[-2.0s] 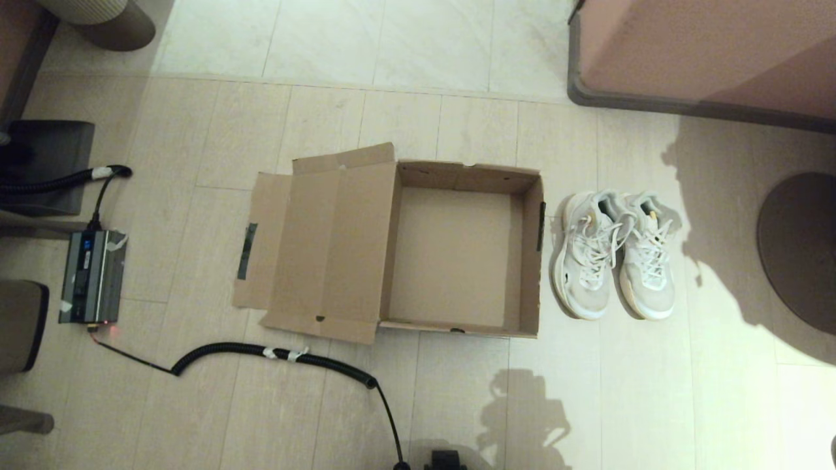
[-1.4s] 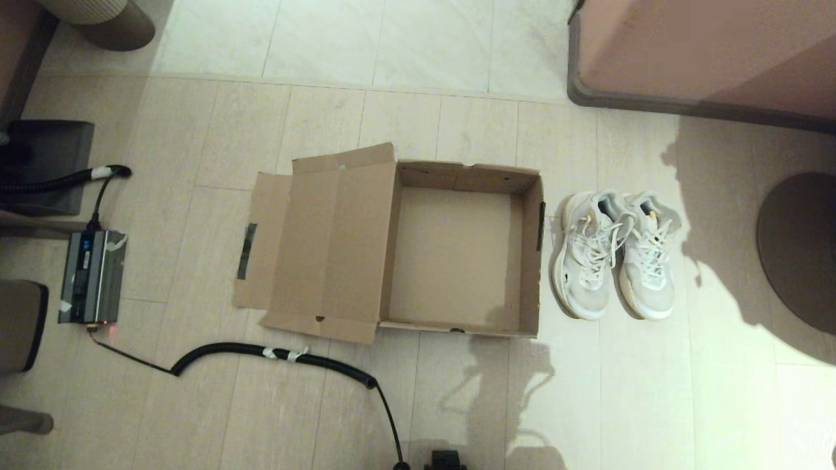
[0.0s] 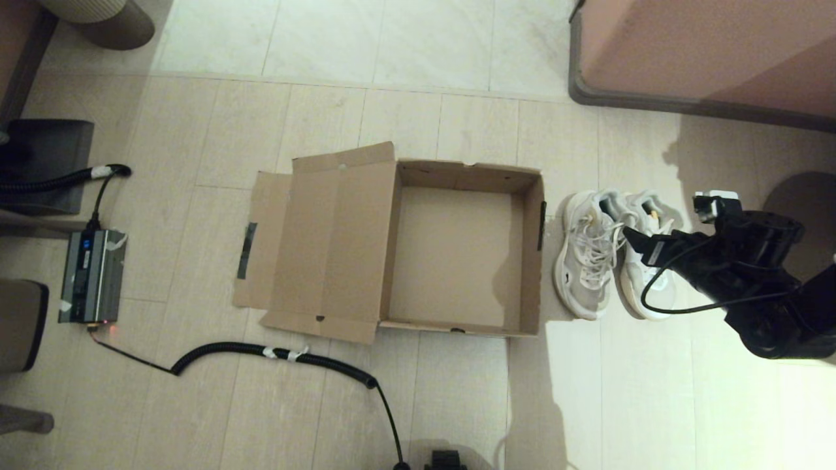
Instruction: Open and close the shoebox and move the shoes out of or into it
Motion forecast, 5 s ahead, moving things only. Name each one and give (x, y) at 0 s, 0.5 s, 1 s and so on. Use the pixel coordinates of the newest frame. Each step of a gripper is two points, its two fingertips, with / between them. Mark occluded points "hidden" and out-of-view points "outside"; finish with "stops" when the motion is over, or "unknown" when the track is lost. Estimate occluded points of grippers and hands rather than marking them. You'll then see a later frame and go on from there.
white sneaker: (585, 255) (585, 255) (585, 255) (586, 254) (590, 252) (604, 239) (611, 199) (555, 186) (493, 209) (454, 235) (437, 250)
white sneaker with yellow tag: (648, 256) (648, 256) (648, 256) (642, 254) (643, 252) (663, 238) (682, 200) (630, 189) (563, 214) (516, 239) (492, 253)
robot's right gripper: (627, 229)/(674, 233) (621, 227)/(669, 231) (608, 226)/(655, 230) (607, 225)/(640, 227) (621, 222)/(626, 223) (644, 206)/(650, 207) (658, 155)/(666, 156) (601, 141)/(609, 142) (533, 166)/(540, 168) (489, 192)/(496, 194) (467, 207)/(473, 209)

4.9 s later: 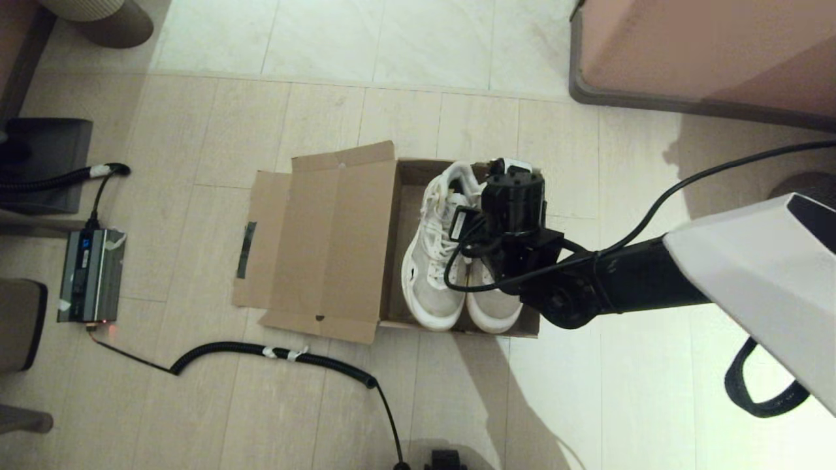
robot's right gripper: (471, 207)/(477, 209) (463, 220)/(468, 221) (464, 223)/(472, 225) (453, 221)/(486, 228) (491, 203)/(501, 205) (647, 156)/(649, 157) outside outside outside outside outside

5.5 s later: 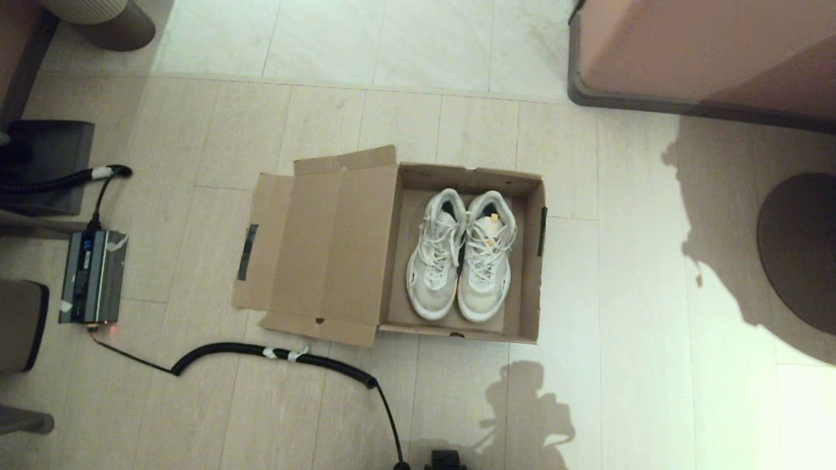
robot's left gripper: outside outside outside outside outside outside (58, 362)/(61, 361) (132, 290)/(133, 288) (157, 267)/(158, 266) (203, 274)/(204, 273) (201, 275)/(212, 266)

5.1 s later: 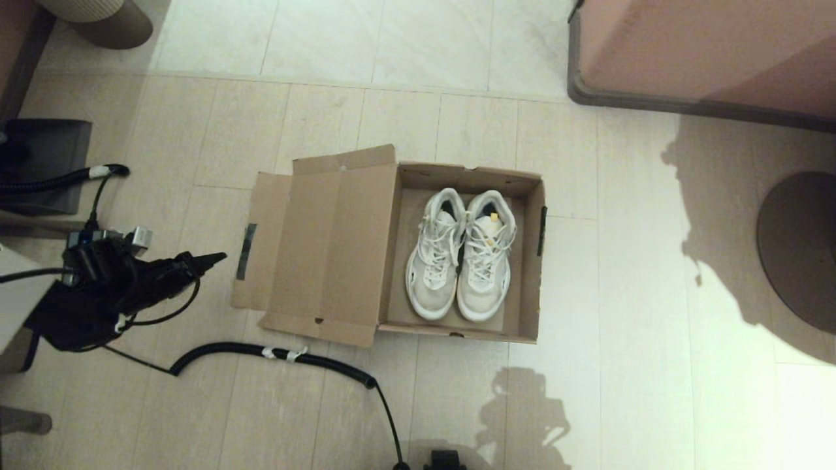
robot's left gripper: (199, 273)/(212, 263) (203, 268)/(225, 255) (221, 264)/(243, 251) (233, 263)/(254, 249) (234, 265)/(255, 251) (235, 269)/(256, 254) (237, 268)/(256, 253) (246, 263)/(247, 262) (245, 259)/(246, 259) (233, 241)/(235, 241) (215, 222)/(217, 222)

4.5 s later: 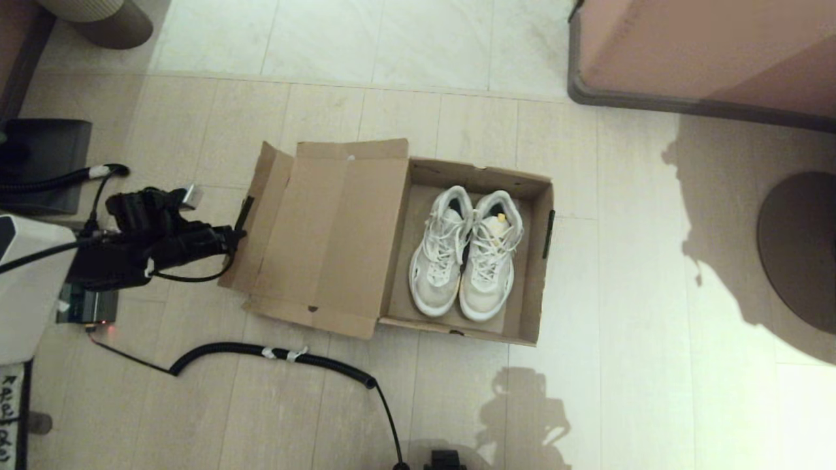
brown cardboard shoebox: (389, 242) (379, 234) (371, 230) (362, 226) (359, 227) (358, 230) (348, 222) (336, 213) (332, 207) (338, 203) (343, 200)
white sneaker: (440, 252) (443, 251) (443, 251) (444, 251) (444, 251) (444, 252) (437, 251) (430, 249) (430, 249) (428, 249) (416, 247)
white sneaker with yellow tag: (490, 256) (492, 256) (493, 256) (494, 256) (494, 256) (495, 256) (487, 257) (479, 258) (478, 259) (477, 258) (464, 256)
robot's left gripper: (232, 238)/(234, 238) (214, 223)/(216, 223) (192, 212)/(194, 212) (179, 209)/(181, 209) (178, 214)/(179, 214) (177, 221)/(179, 221) (171, 213)/(173, 213) (175, 182)/(177, 182) (183, 167)/(185, 167) (210, 161)/(212, 161) (251, 166)/(254, 167)
robot's right gripper: outside outside outside (792, 274)/(794, 275) (597, 270)/(599, 271) (554, 261)/(556, 261) (533, 269)/(534, 270) (523, 270)/(524, 270) (523, 269)/(525, 270) (523, 270)/(524, 270) (510, 267)/(511, 267)

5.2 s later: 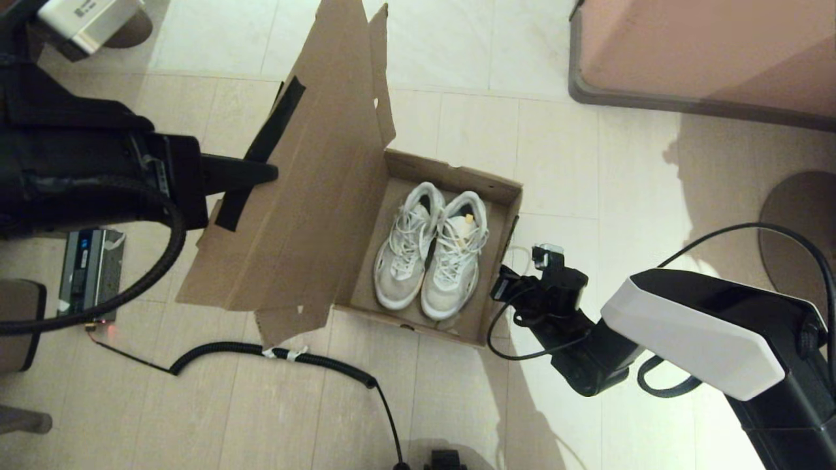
brown cardboard shoebox: (342, 200) (334, 199) (348, 208) (381, 229) (407, 249) (404, 248) (401, 247) (400, 247) (400, 247) (403, 247) (422, 245)
white sneaker: (408, 247) (380, 241) (370, 241) (371, 243) hidden hidden hidden hidden hidden hidden hidden
white sneaker with yellow tag: (455, 256) (426, 252) (417, 252) (417, 253) hidden hidden hidden hidden hidden hidden hidden
robot's left gripper: (257, 168)/(260, 168) (259, 167)/(261, 167) (269, 176)/(271, 176) (267, 177)/(305, 182) (261, 182)/(318, 187) (220, 198)/(271, 166) (205, 259)/(233, 213) (233, 272)/(246, 247) (257, 283)/(258, 282) (303, 282)/(304, 281) (322, 288)/(323, 287)
robot's right gripper: (499, 267)/(501, 268) (466, 264)/(467, 264) (462, 269)/(464, 270) (463, 272)/(464, 272) (521, 272)/(523, 272) (592, 249)/(593, 249) (547, 239)/(549, 239) (525, 266)/(527, 266) (514, 267)/(516, 267) (521, 263)/(523, 263) (526, 264)/(528, 264)

